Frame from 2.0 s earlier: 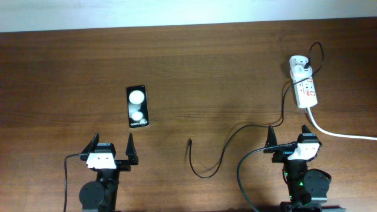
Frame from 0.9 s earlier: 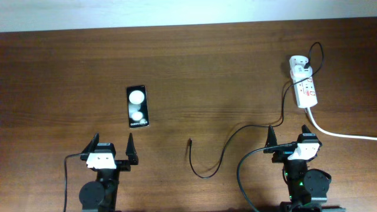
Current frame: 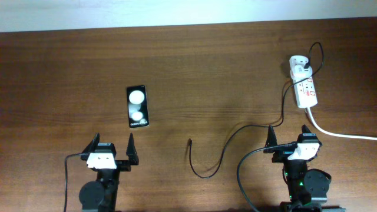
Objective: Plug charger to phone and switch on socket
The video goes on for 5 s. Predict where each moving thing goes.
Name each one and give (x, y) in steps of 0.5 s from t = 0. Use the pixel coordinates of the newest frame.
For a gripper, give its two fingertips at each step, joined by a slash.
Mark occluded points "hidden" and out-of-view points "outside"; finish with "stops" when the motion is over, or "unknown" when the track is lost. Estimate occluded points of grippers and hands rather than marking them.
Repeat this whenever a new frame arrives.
robot's left gripper: (99, 135)/(130, 134) (97, 126)/(129, 125) (106, 111)/(135, 112) (125, 106)/(152, 111) (124, 100)/(151, 98) (120, 110)/(146, 106) (125, 107)/(151, 103) stops

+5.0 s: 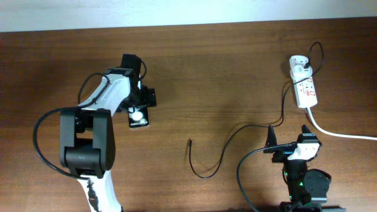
black Galaxy phone: (137, 107) (135, 107) (134, 108) (134, 108) (134, 108) (134, 108) (134, 108) (135, 107) (136, 108) (139, 107) (146, 104)
robot's left gripper: (126, 110)/(151, 105) (122, 112)/(146, 106) (124, 111)/(145, 106) (124, 112)/(149, 106) (123, 113)/(148, 106) (124, 113)/(149, 107) (126, 112)/(147, 107) (125, 110)/(147, 104) (127, 110)/(146, 105) (127, 110)/(146, 105) (126, 106)/(145, 101)

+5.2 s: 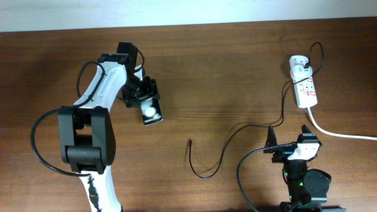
black Galaxy phone: (149, 102) (182, 87) (186, 78) (187, 75) (186, 74) (189, 72) (197, 71) (212, 73) (228, 78) (231, 82) (235, 80)
robot's left gripper: (140, 105)/(157, 99) (182, 89)/(187, 70) (185, 87)/(186, 64) (185, 85)/(186, 62) (185, 85)/(186, 63) (184, 79)/(187, 60) (183, 77)/(187, 57) (210, 81)/(216, 63) (224, 89)/(233, 71) (227, 91)/(235, 72) (214, 86)/(222, 59)
robot's right gripper: (271, 126)/(302, 126) (271, 126)/(302, 126) (271, 126)/(302, 126) (271, 126)/(302, 126) (271, 126)/(302, 126) (267, 122)/(296, 120) (223, 94)/(244, 86) (215, 90)/(234, 84) (220, 89)/(231, 87) (231, 85)/(233, 85) (234, 84)/(234, 84)

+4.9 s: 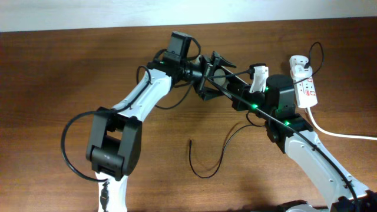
black Galaxy phone: (229, 82) (246, 74) (238, 60) (231, 56) (230, 58) (230, 58) (186, 61) (160, 61) (148, 58) (148, 56) (150, 53)
robot's left gripper: (225, 92)/(235, 66) (190, 70)/(195, 47) (213, 50)/(218, 28) (221, 45)/(227, 25) (224, 39)/(225, 33) (224, 37)/(224, 36) (195, 30)/(195, 30) (162, 35)/(162, 35) (147, 33)/(147, 33) (146, 31)/(146, 30) (145, 29)/(145, 29)
robot's right gripper: (230, 86)/(230, 86) (243, 72)/(243, 72) (242, 60)/(242, 60) (232, 57)/(232, 57) (230, 61)/(230, 61) (230, 61)/(230, 61) (228, 51)/(224, 73) (202, 114)/(220, 121) (189, 153)/(212, 153) (187, 146)/(206, 144) (187, 142)/(203, 142)

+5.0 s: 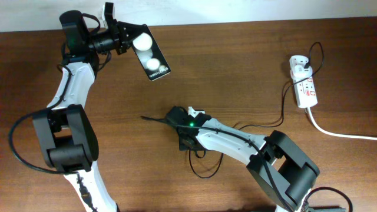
black Galaxy phone: (150, 53) (150, 53) (145, 52) (145, 49) (148, 47) (151, 46) (154, 44) (154, 44) (155, 44) (154, 43) (153, 43)
black charger cable plug: hidden hidden (195, 124) (171, 91) (170, 86) (169, 81) (168, 77) stops
robot's left gripper: (145, 29)/(145, 29) (145, 29)/(145, 29) (140, 29)/(140, 28) (142, 24)/(142, 24) (147, 19)/(147, 18) (155, 20)/(155, 20) (151, 18)/(151, 17) (151, 18)/(151, 18) (153, 19)/(153, 19) (147, 16)/(147, 15) (150, 18)/(150, 17)
robot's right gripper: (187, 142)/(203, 142) (193, 146)/(195, 146) (195, 126)/(195, 127) (171, 93)/(171, 93) (169, 81)/(169, 81) (169, 81)/(169, 81) (168, 78)/(168, 78) stops

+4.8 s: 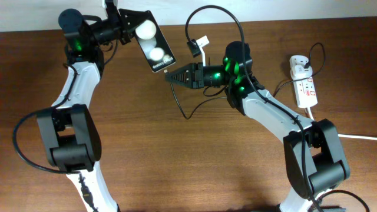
black Galaxy phone: (153, 42) (153, 44) (154, 44) (154, 44) (156, 47) (162, 55) (152, 56) (165, 72) (177, 101) (176, 101) (192, 102)
black charger cable plug: (168, 75) (168, 75) (168, 75) (168, 75) (167, 80) (168, 90) (158, 91) (172, 102) (181, 126) (182, 125) (196, 127)
robot's left gripper: (149, 16)/(148, 16) (150, 18)/(150, 17) (151, 18)/(151, 17) (151, 18)/(151, 17) (156, 21)/(156, 21) (169, 31)/(169, 31) (153, 30)/(153, 29) (171, 47)/(171, 47) (179, 81)/(180, 80) (177, 82)/(177, 82) (193, 83)/(194, 83)
robot's right gripper: (167, 78)/(167, 78) (167, 78)/(167, 78) (167, 78)/(167, 78) (167, 77)/(167, 78) (166, 80)/(166, 80) (165, 75)/(168, 77) (194, 65)/(201, 76) (235, 80)/(255, 91) (227, 80)/(247, 86) (224, 89)/(243, 94) (224, 89)/(243, 94)

